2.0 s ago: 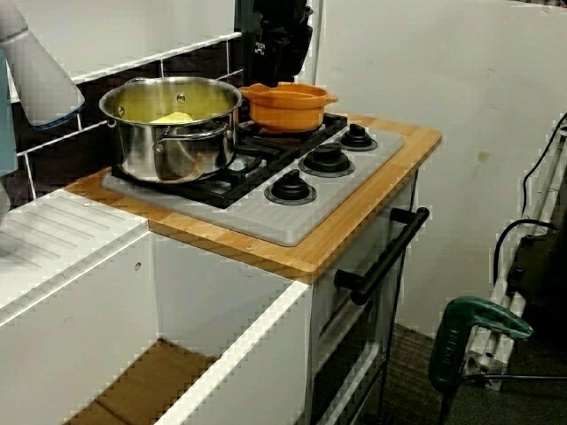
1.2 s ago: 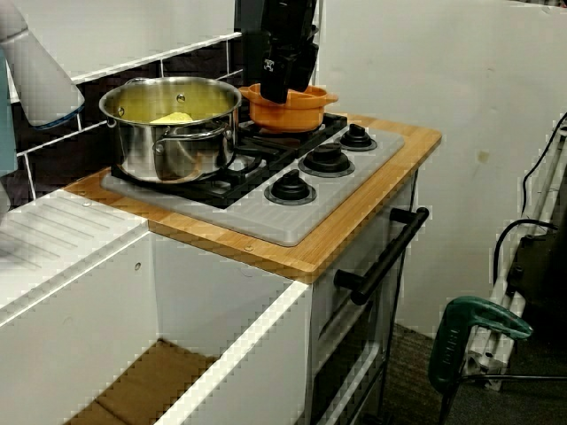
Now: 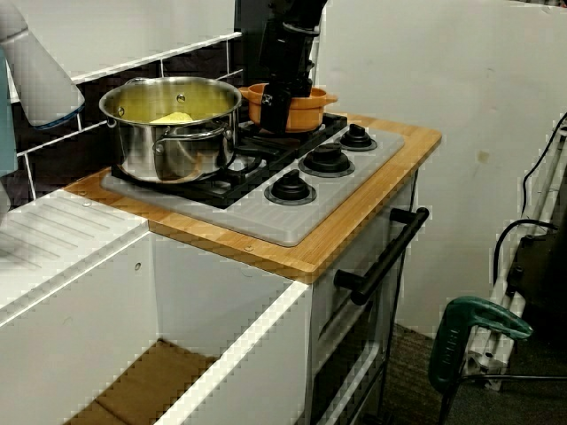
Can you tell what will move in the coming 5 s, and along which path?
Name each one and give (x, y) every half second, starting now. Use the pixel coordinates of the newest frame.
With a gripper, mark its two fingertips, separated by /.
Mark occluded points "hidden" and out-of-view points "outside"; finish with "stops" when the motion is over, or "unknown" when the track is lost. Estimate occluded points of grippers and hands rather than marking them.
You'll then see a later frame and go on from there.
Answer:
orange bowl: (287, 108) (296, 83) (305, 59) (314, 35) (313, 27) (297, 33) (281, 39) (268, 47) (267, 61) (266, 73) (265, 82)
black robot gripper: (272, 132)/(296, 117) (275, 106)/(294, 95) (279, 81)/(293, 73) (282, 56)/(293, 52) (279, 48)/(290, 43) (264, 54)/(275, 49) (249, 60)/(260, 55) (237, 67)/(248, 63) (236, 81)/(248, 77) (235, 94)/(248, 89) (235, 102)/(249, 96)

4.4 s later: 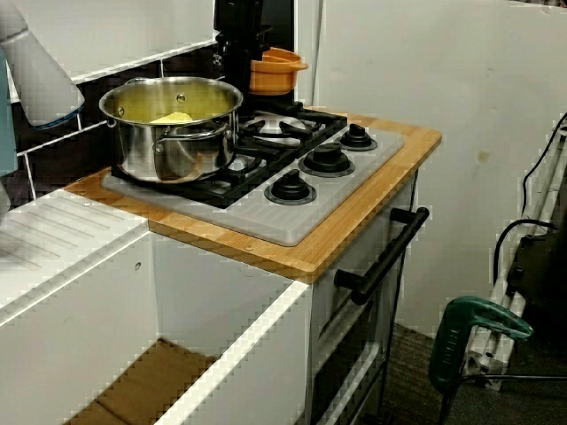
orange bowl: (266, 72) (265, 80) (265, 88) (265, 95) stops
black robot gripper: (236, 92)/(247, 88) (235, 100)/(249, 95) (234, 109)/(251, 102) (233, 114)/(253, 107) (232, 108)/(257, 99) (234, 89)/(260, 78) (239, 61)/(262, 48) (243, 41)/(261, 24) (246, 49)/(244, 30) (237, 60)/(226, 40) (219, 73)/(206, 54)

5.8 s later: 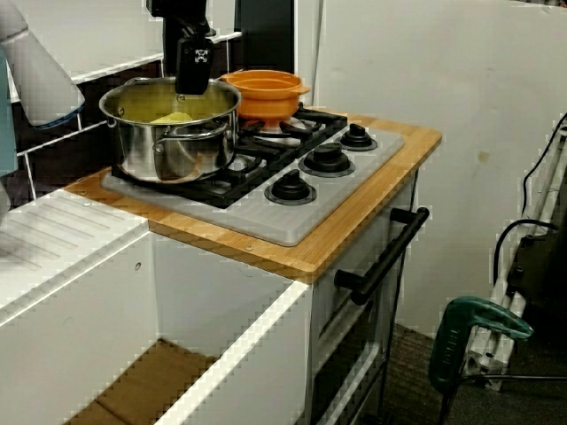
black robot gripper: (190, 93)/(175, 75) (192, 98)/(175, 78) (191, 106)/(173, 85) (189, 118)/(167, 97) (187, 130)/(160, 109) (187, 137)/(159, 115) (188, 143)/(159, 120) (190, 146)/(161, 125) (192, 148)/(162, 129) (192, 151)/(164, 133) (196, 150)/(171, 135)

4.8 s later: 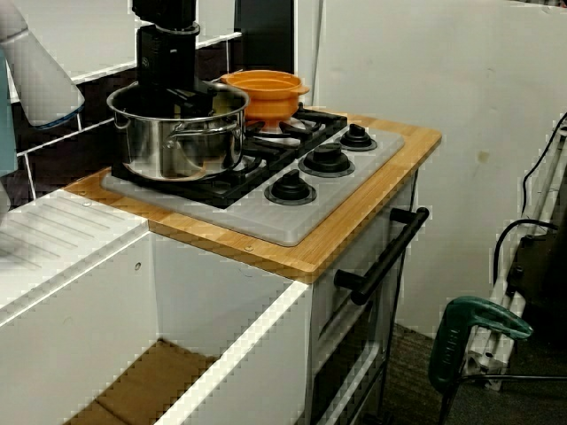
yellow corn cob: hidden hidden (184, 127) (186, 113) (188, 99) (187, 79) (185, 57) (188, 39) (210, 42) (231, 45) (243, 58)
black robot gripper: (192, 151)/(166, 135) (201, 148)/(178, 135) (206, 133)/(183, 117) (209, 119)/(186, 104) (212, 106)/(189, 92) (212, 87)/(190, 74) (208, 65)/(189, 51) (209, 48)/(192, 34) (228, 51)/(215, 37) (246, 54)/(237, 40) (257, 69)/(248, 54)

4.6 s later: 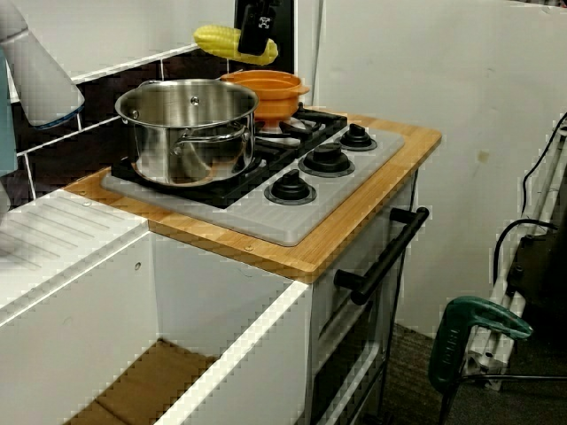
yellow corn cob: (236, 45) (245, 61) (253, 77) (254, 79) (256, 81) stops
black robot gripper: (250, 55)/(242, 41) (258, 72)/(249, 58) (267, 89)/(256, 74) (268, 85)/(254, 69) (269, 80)/(253, 64) (270, 75)/(251, 59) (259, 60)/(255, 44) (246, 42)/(260, 26) (236, 29)/(264, 14) (232, 22)/(267, 12) (238, 34)/(273, 23)

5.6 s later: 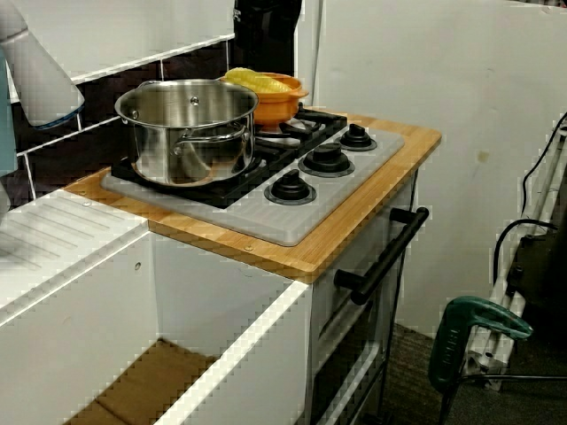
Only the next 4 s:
black robot gripper: (247, 52)/(280, 41) (255, 57)/(285, 46) (260, 64)/(287, 52) (259, 72)/(284, 60) (257, 81)/(281, 67) (256, 89)/(279, 74) (256, 97)/(276, 81) (254, 107)/(274, 89) (253, 113)/(272, 95)

